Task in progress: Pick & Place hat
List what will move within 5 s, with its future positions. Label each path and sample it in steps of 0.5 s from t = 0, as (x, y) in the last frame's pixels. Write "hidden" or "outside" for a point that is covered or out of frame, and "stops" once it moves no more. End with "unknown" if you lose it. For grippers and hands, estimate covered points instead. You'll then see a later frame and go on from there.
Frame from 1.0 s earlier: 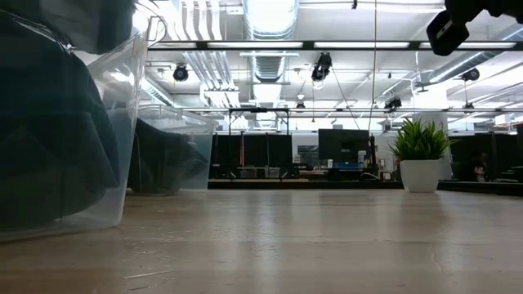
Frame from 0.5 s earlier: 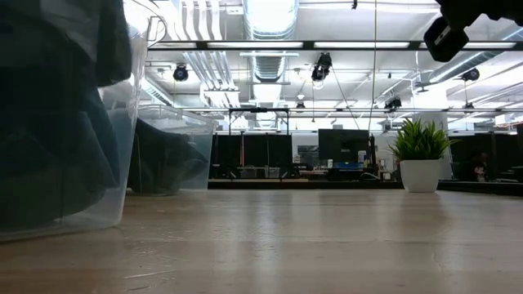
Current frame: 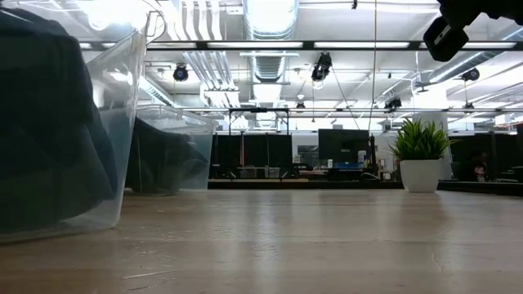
dark fabric hat: (34, 62) (41, 67) (48, 73) (53, 76) (52, 75) (51, 73) (51, 76) (51, 85) (51, 80) (51, 78) (51, 72)
clear plastic bin with dark clothes: (64, 125) (66, 124) (69, 124) (72, 123) (74, 123) (76, 123) (77, 121) (76, 118) (78, 124) stops

